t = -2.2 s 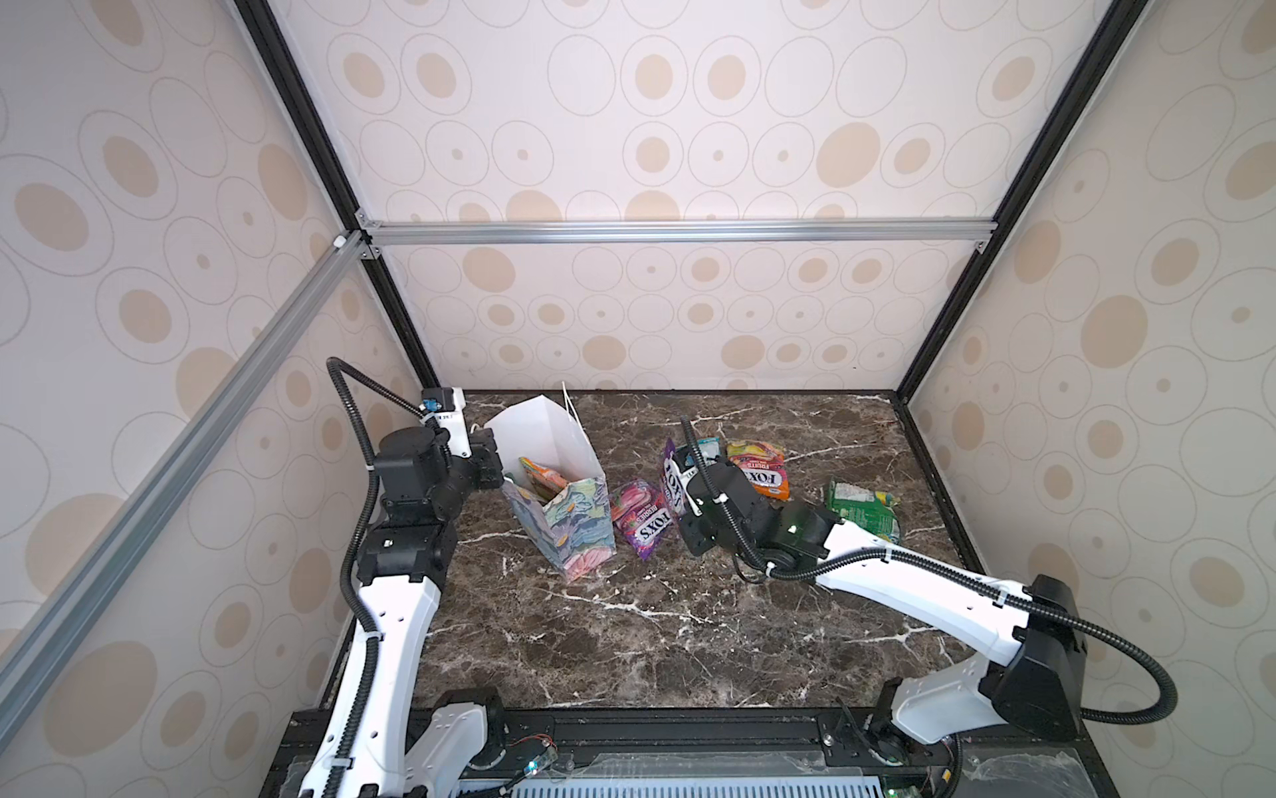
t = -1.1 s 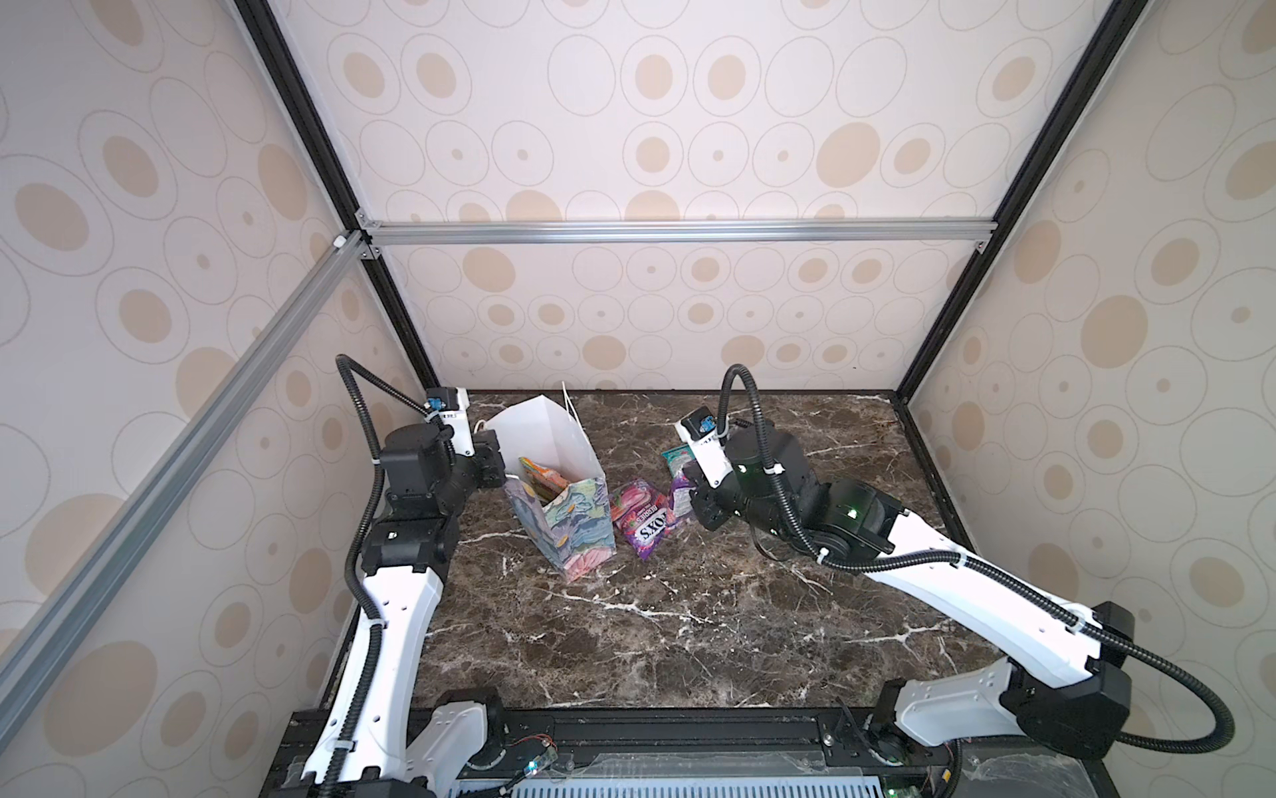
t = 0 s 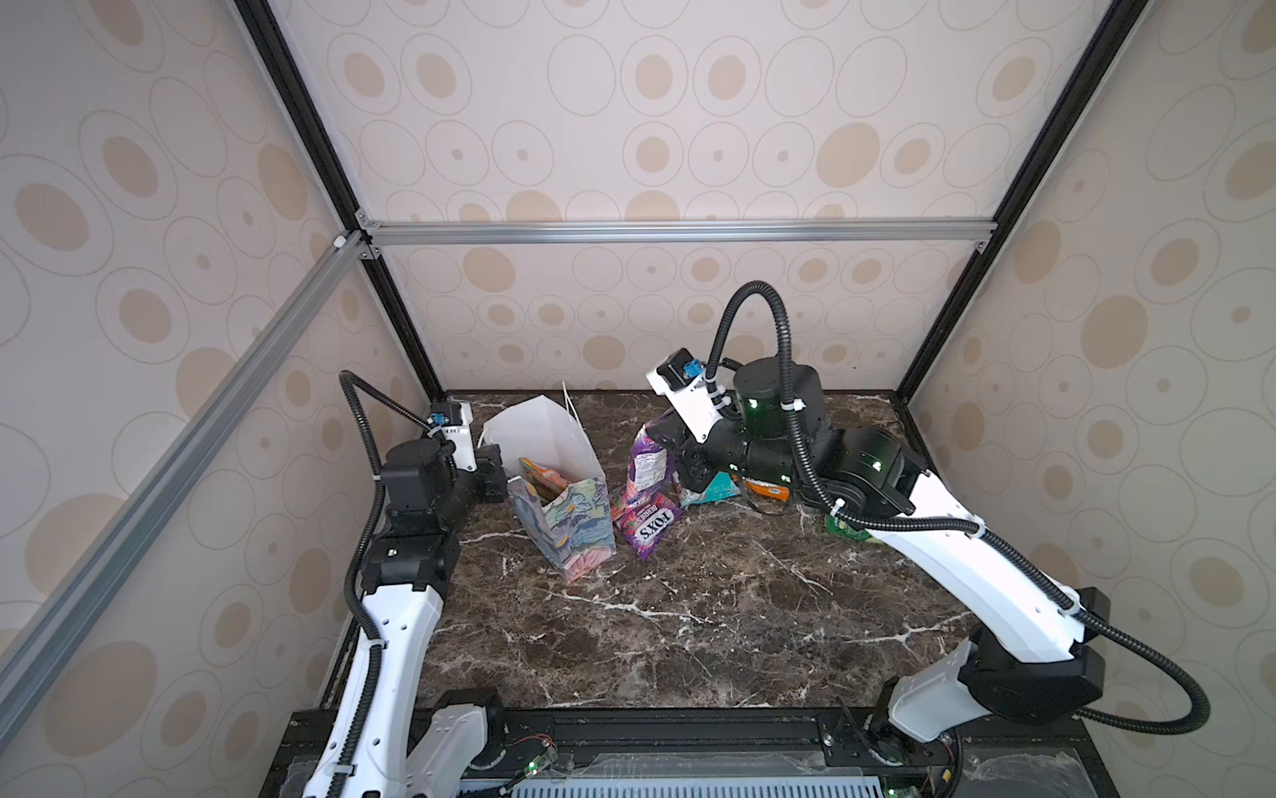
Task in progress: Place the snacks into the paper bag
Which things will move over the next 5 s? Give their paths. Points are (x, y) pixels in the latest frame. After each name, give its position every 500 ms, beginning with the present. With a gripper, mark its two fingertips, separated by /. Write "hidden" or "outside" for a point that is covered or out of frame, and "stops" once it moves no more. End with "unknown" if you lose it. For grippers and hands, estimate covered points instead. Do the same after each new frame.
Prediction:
purple snack packet: (650, 469) (604, 461) (566, 469) (540, 474) (533, 446) (540, 444) (542, 457) (531, 463) (532, 461) stops
right gripper: (644, 433)/(648, 427) (594, 419)/(598, 413) (548, 425)/(552, 419) (523, 432)/(527, 426) (525, 411)/(529, 405) (531, 411)/(535, 405) (532, 445)/(536, 439) (532, 464)/(552, 444) (542, 460)/(562, 438) (563, 425)/(583, 408) (571, 428)/(589, 412)

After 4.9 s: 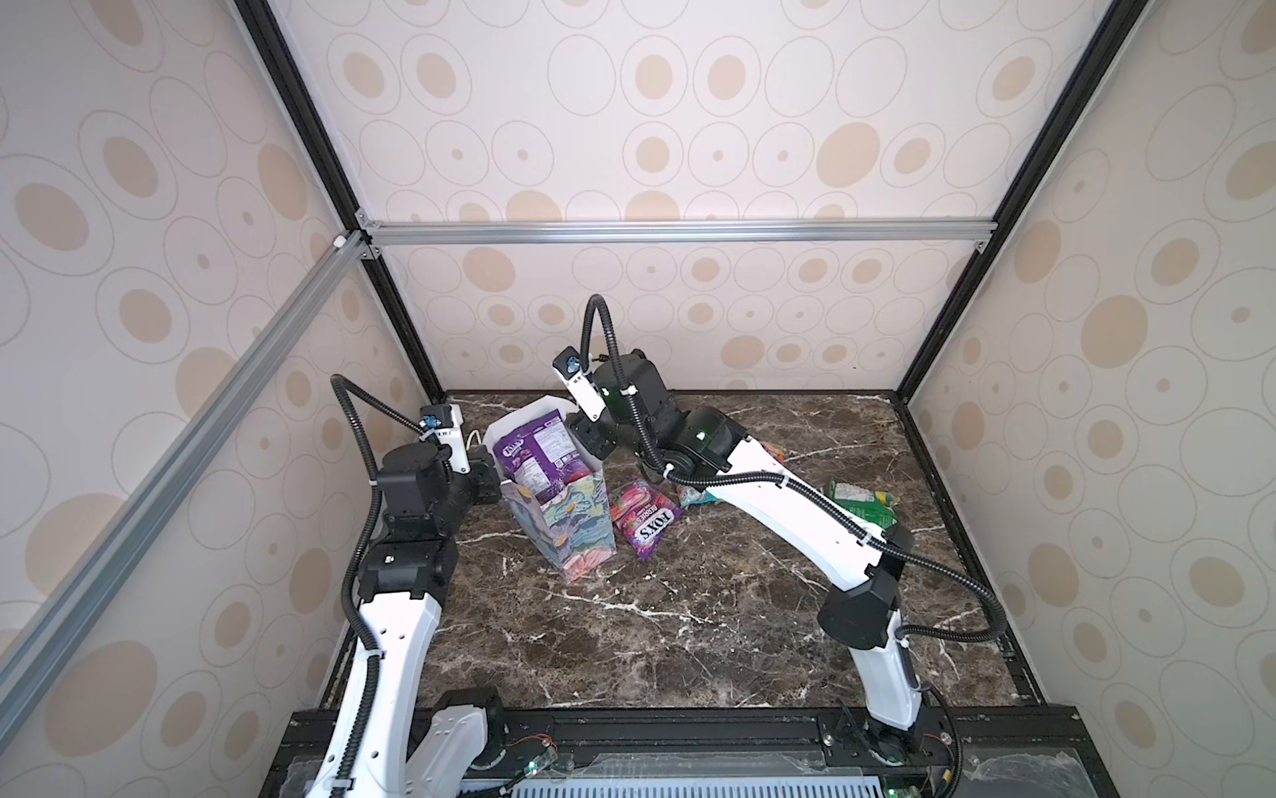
purple snack packet: (540, 459) (544, 462) (548, 465) (565, 469) stops
right gripper: (568, 427)/(586, 411) (582, 433)/(600, 417) (596, 439)/(614, 423) (626, 451)/(645, 434) (673, 471)/(691, 457) (691, 494)/(704, 479) (686, 516)/(694, 496) (683, 525)/(687, 504) (677, 522)/(682, 502) stops

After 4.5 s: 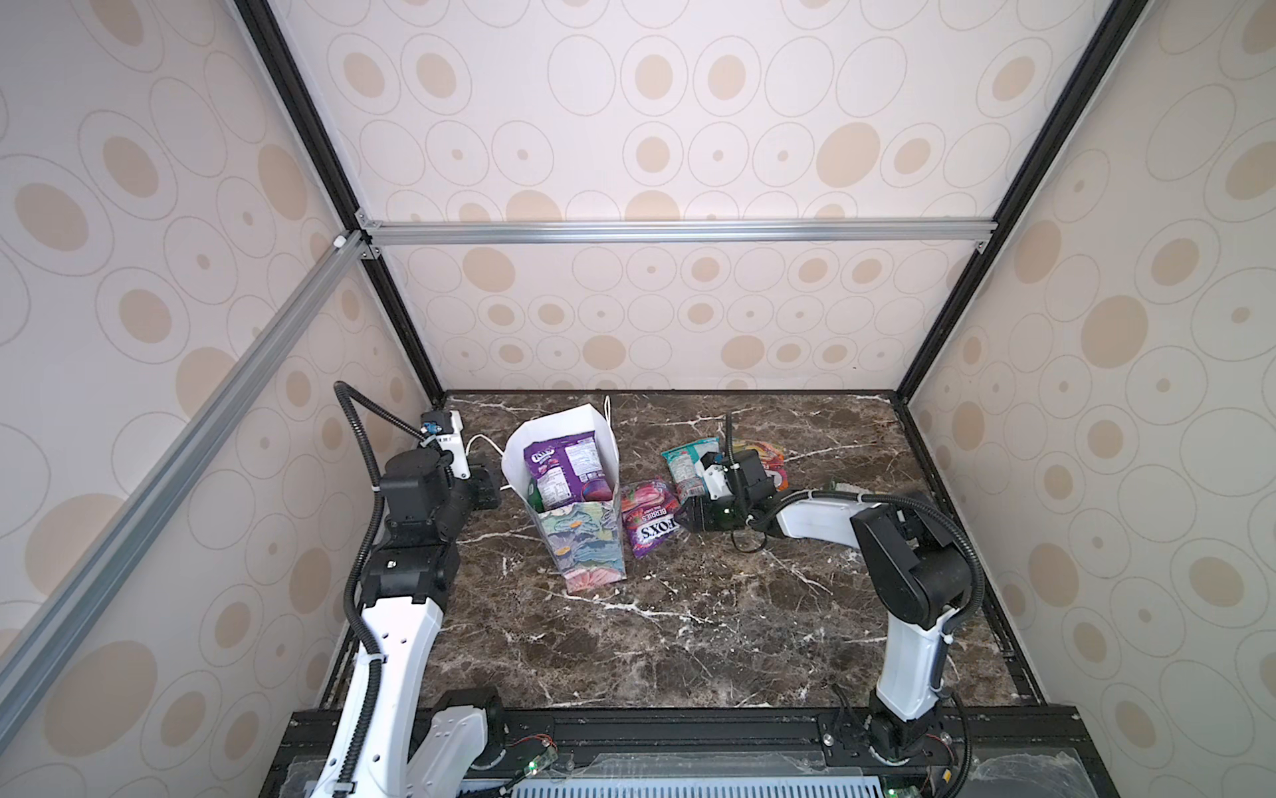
right gripper: (672, 519)/(678, 505) (673, 516)/(677, 507) (675, 514)/(677, 508) (682, 509)/(684, 503) (686, 501)/(688, 495) (683, 481)/(687, 475) (683, 500)/(689, 487) (684, 523)/(692, 504) (684, 525)/(692, 507) stops

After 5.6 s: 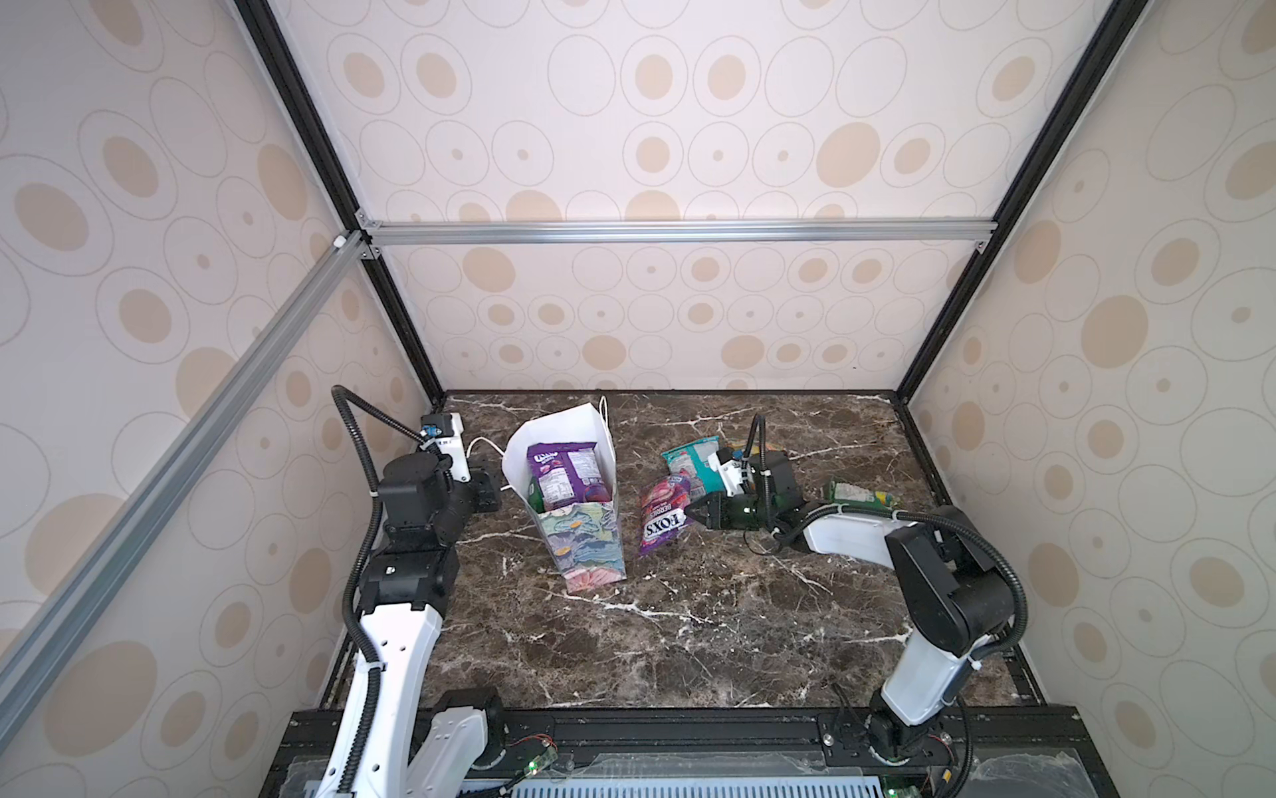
purple snack packet: (566, 477) (568, 477) (572, 478) (591, 476) (596, 476) (596, 477) hidden hidden hidden hidden hidden
pink and purple Fox's candy packet: (664, 515) (678, 501) (678, 486) (664, 479) (631, 468) (581, 465) (564, 468) (566, 463) (572, 461) (574, 459) (567, 476)
right gripper: (684, 513)/(686, 507) (688, 493)/(690, 487) (684, 477)/(686, 471) (673, 463)/(675, 457) (640, 451)/(642, 445) (583, 446)/(585, 440) (559, 450)/(561, 444) (562, 443)/(564, 437) (564, 429)/(568, 423) (566, 425)/(570, 419) (559, 456)/(563, 450)

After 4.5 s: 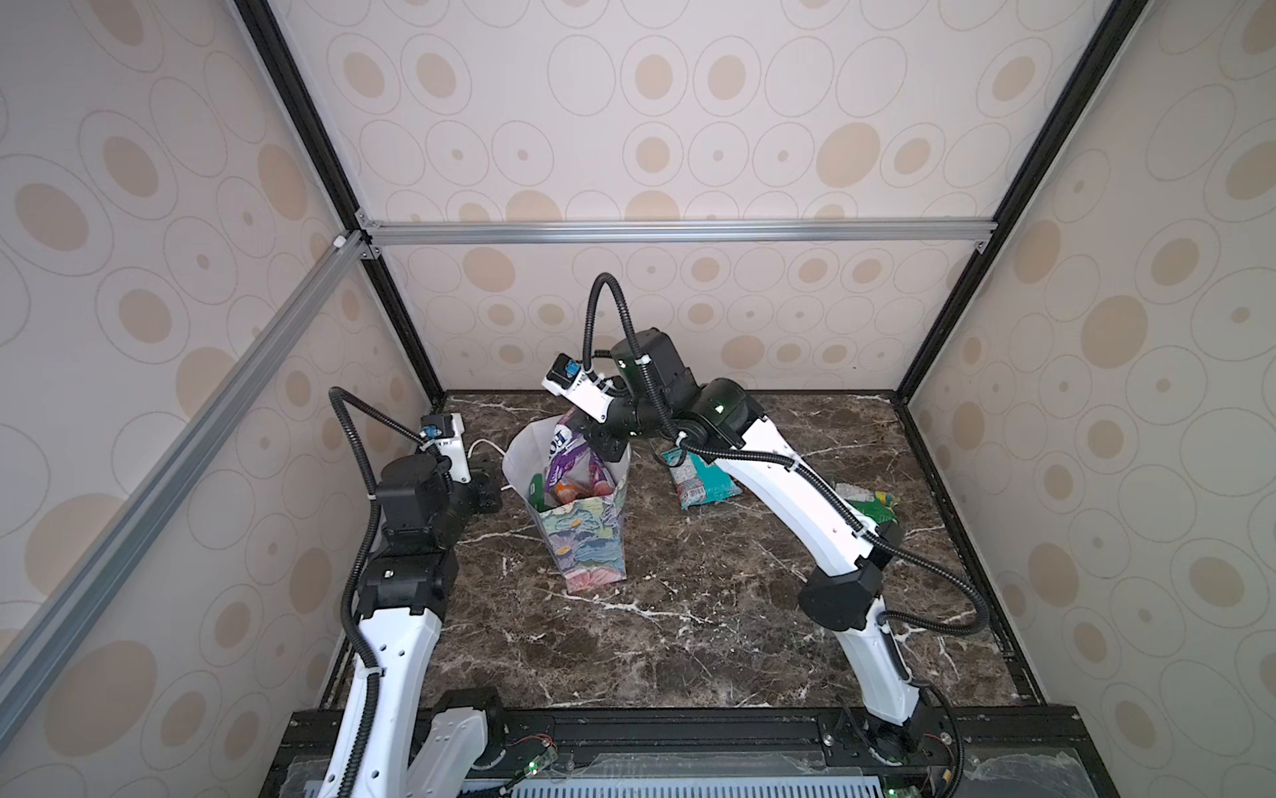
pink and purple Fox's candy packet: (574, 459) (567, 476) (575, 486) (581, 485) stops
right gripper: (566, 425)/(570, 419) (559, 456)/(563, 450) (559, 473)/(572, 458) (570, 454)/(586, 438) (601, 466)/(617, 449) (690, 471)/(708, 455) (750, 505)/(764, 489) (770, 503)/(782, 485) (745, 508)/(757, 490) (729, 508)/(742, 491) (726, 502)/(740, 487)

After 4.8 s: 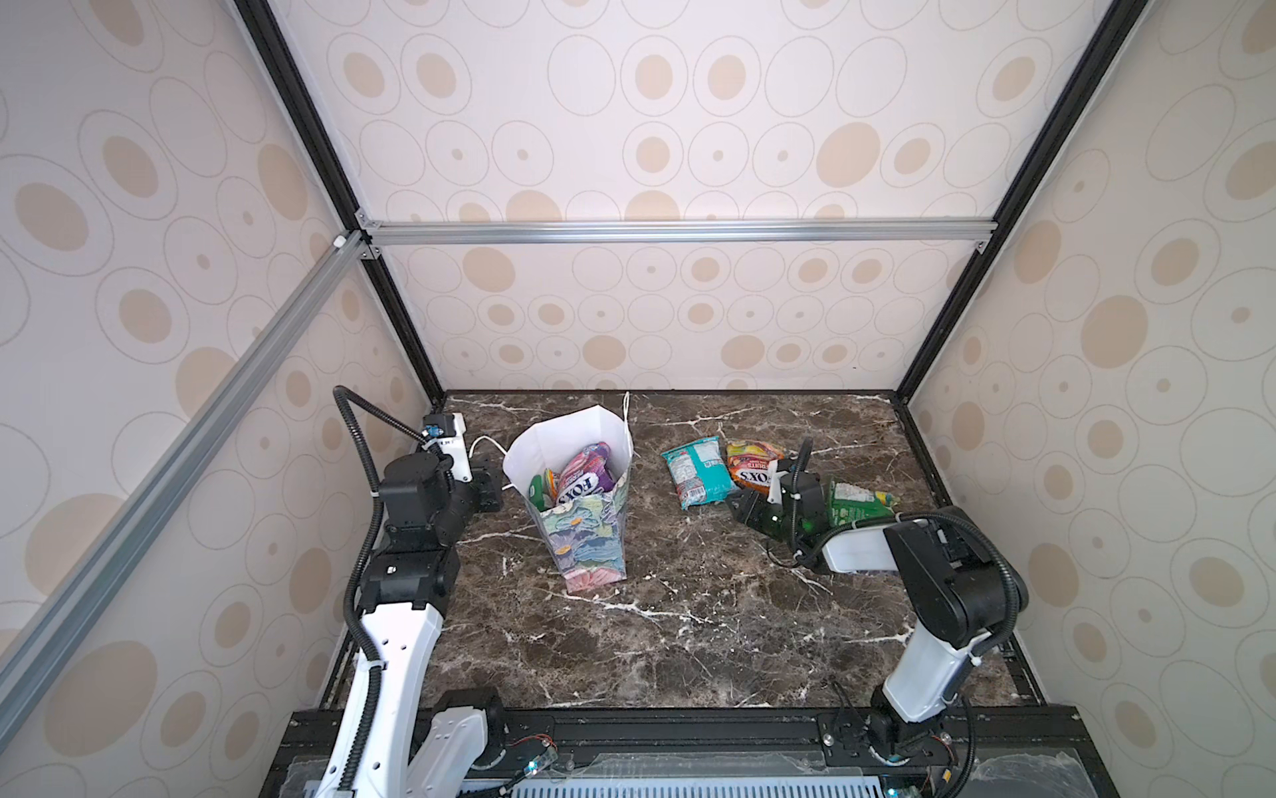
teal snack packet: (700, 473) (698, 472) (695, 471) (693, 471) (692, 471) (700, 469) (709, 466) (711, 460) (702, 448) (694, 436) (680, 450)
right gripper: (728, 505)/(742, 489) (723, 498)/(737, 484) (719, 492)/(732, 479) (717, 487)/(727, 476) (722, 491)/(726, 485) (723, 482)/(727, 476) (725, 474)/(729, 468) (722, 461)/(726, 455) (713, 442)/(717, 436) (704, 422)/(708, 416) (687, 419)/(691, 413)

